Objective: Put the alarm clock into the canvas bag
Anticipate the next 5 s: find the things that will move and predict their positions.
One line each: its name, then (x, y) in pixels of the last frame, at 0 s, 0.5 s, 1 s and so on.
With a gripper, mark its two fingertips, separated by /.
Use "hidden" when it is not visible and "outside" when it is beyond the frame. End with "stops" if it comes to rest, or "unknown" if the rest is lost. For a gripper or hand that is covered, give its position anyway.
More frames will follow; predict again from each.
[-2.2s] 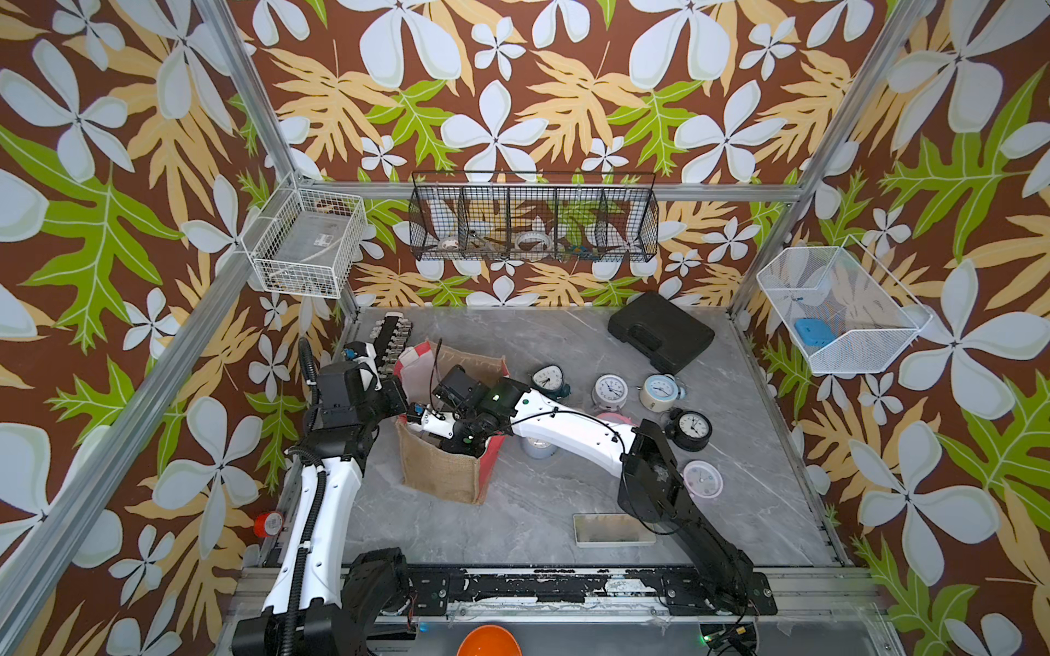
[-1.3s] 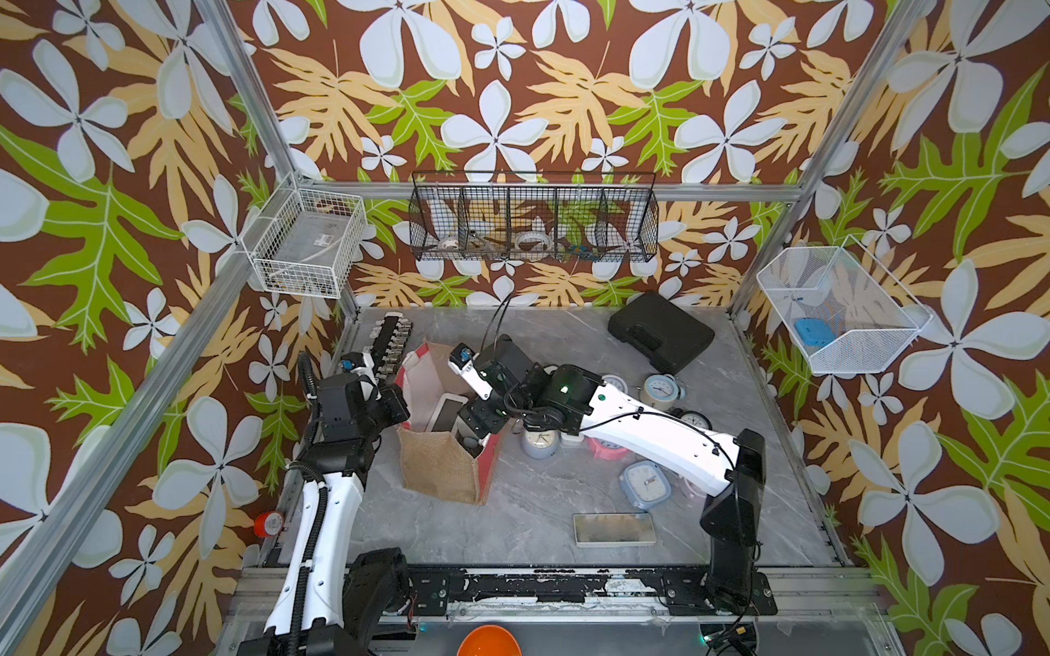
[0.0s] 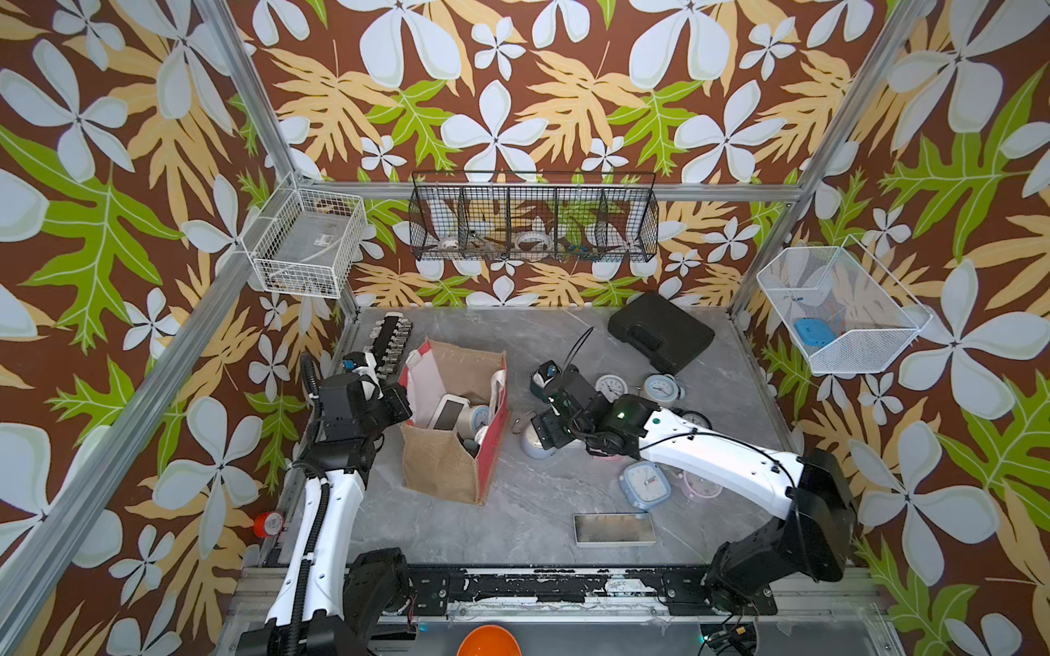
grey twin-bell alarm clock: (538, 438) (538, 438) (538, 438) (538, 438) (540, 433) (543, 405) (529, 373) (468, 365) (448, 387) (451, 402) (453, 408)
robot's right gripper: (536, 424)/(570, 406) (524, 449)/(556, 426) (522, 453)/(552, 431) (522, 456)/(550, 436) (526, 450)/(552, 432) (529, 423)/(559, 405) (518, 391)/(551, 373) (452, 381)/(484, 358) (435, 404)/(464, 382) (442, 424)/(469, 403) (445, 425)/(470, 406)

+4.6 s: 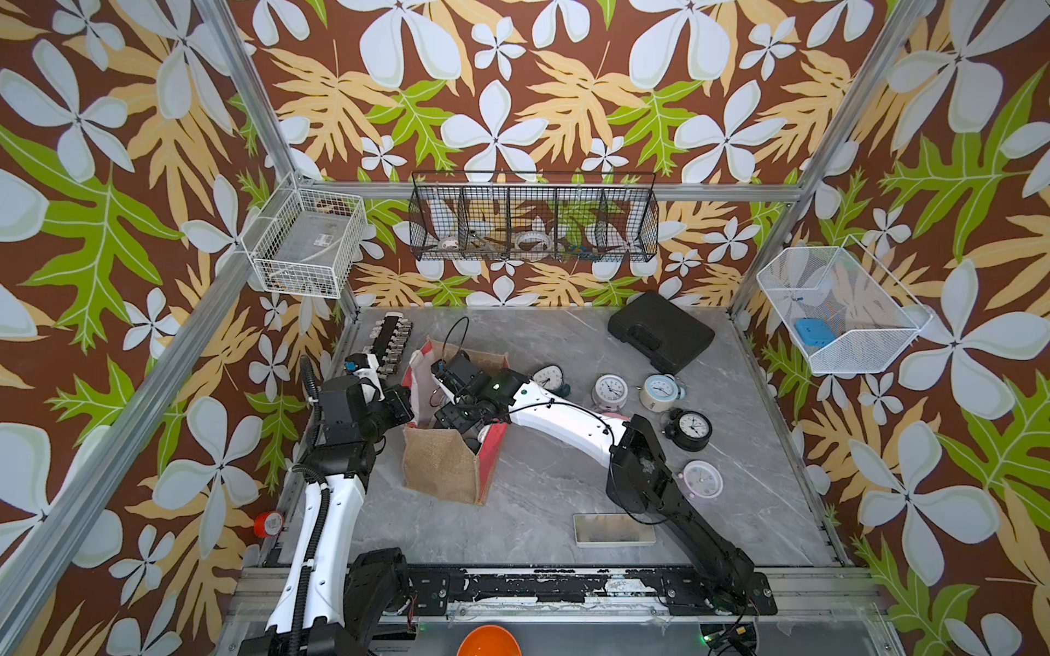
robot's right gripper: (443, 424)/(469, 403) (444, 424)/(469, 406) (442, 422)/(474, 400) (433, 400)/(468, 376) (454, 382)/(493, 356) (504, 387)/(545, 362) (541, 412)/(582, 391) (573, 442)/(612, 429) (563, 422)/(597, 419) (554, 423)/(582, 421) (556, 426)/(586, 425)

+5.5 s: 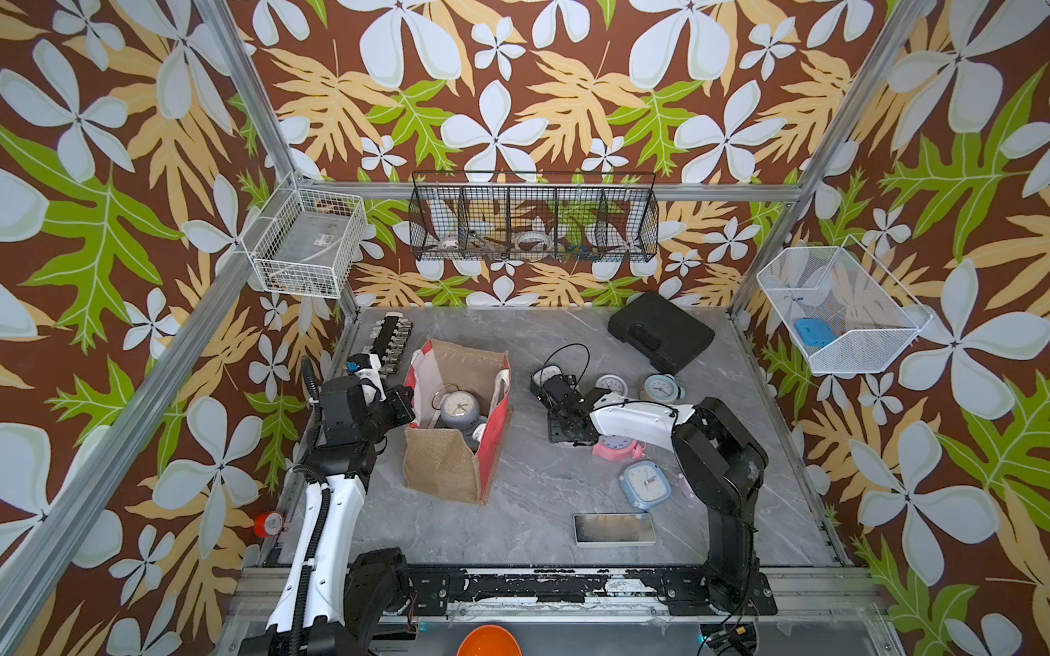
small white digital clock: (573, 425) (574, 423) (574, 409) (541, 376) (491, 374) (449, 409) (442, 432) (441, 435) hidden hidden hidden
robot's right gripper: (557, 431)/(582, 430) (560, 429)/(580, 428) (561, 415)/(580, 415) (542, 378)/(561, 375) (463, 389)/(480, 377) (448, 426)/(461, 412) (445, 461)/(456, 446) (447, 471)/(463, 450) (445, 458)/(462, 435) (458, 416)/(482, 396) (527, 390)/(555, 377)

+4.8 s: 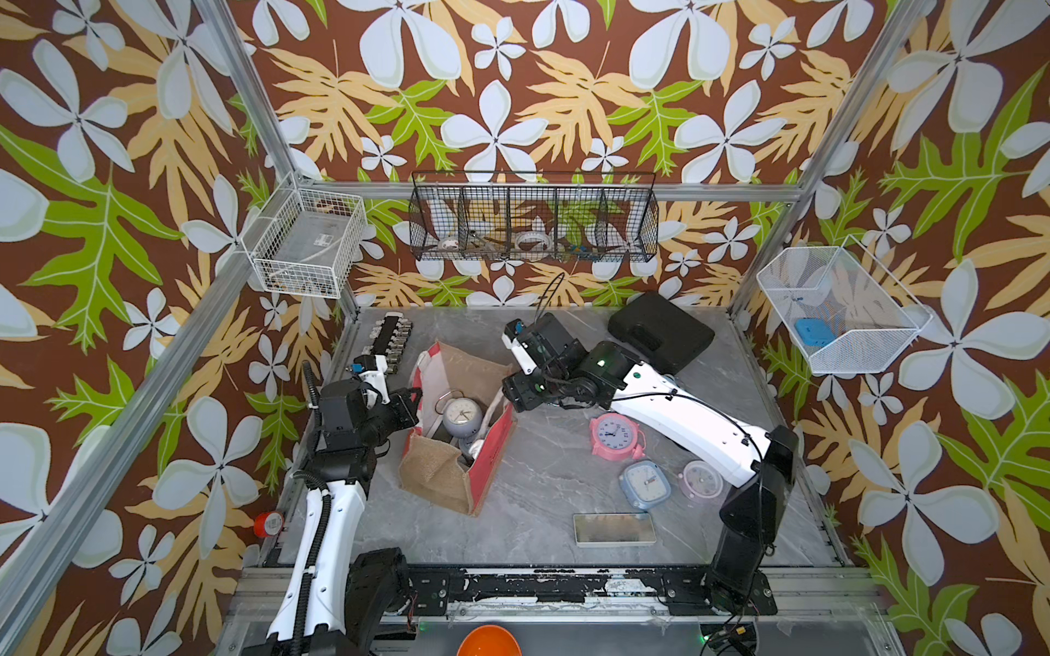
pink twin-bell alarm clock: (615, 436) (615, 436) (615, 436) (615, 436) (603, 438) (594, 438) (592, 437) stops
robot's right gripper: (505, 393)/(531, 377) (569, 396)/(598, 388) (620, 416)/(645, 416) (626, 427)/(645, 430) (599, 427)/(628, 430) (582, 427)/(601, 427) (619, 431)/(633, 432) (619, 435)/(623, 435) (621, 429)/(622, 429) (620, 413)/(627, 412) (597, 446)/(619, 438)

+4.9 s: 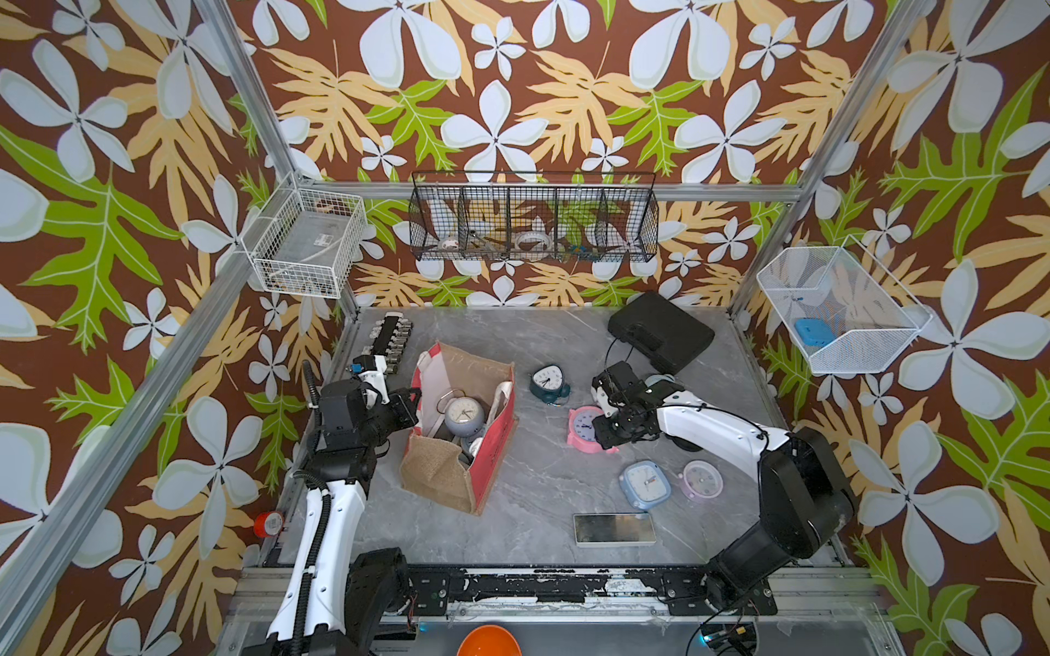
pink twin-bell alarm clock: (592, 430) (591, 430) (580, 424) (574, 420) stops
robot's right gripper: (597, 440)/(616, 434) (594, 456)/(615, 444) (583, 459)/(595, 449) (577, 445)/(590, 440) (586, 441)/(594, 437) (588, 425)/(596, 422) (588, 429)/(598, 425) (584, 428)/(601, 427) (556, 428)/(591, 415) (556, 439)/(590, 425) (554, 435)/(585, 423)

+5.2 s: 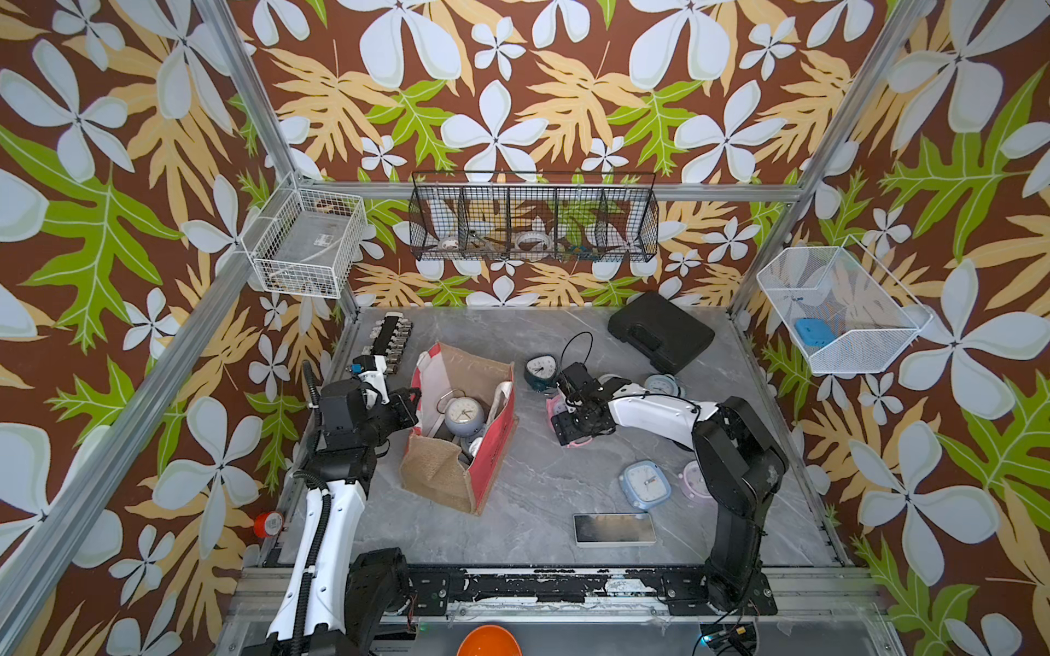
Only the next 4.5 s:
pink twin-bell alarm clock: (569, 418) (571, 421) (571, 426) (570, 428) (569, 428) (569, 430) (571, 427) (556, 402) (529, 365) (463, 376)
robot's right gripper: (560, 434)/(588, 424) (565, 427)/(591, 419) (554, 437)/(590, 426) (544, 412)/(581, 406) (544, 406)/(580, 398) (543, 410)/(571, 403) (547, 408)/(572, 402) (548, 383)/(575, 377) (507, 335)/(538, 326) (436, 349)/(466, 336)

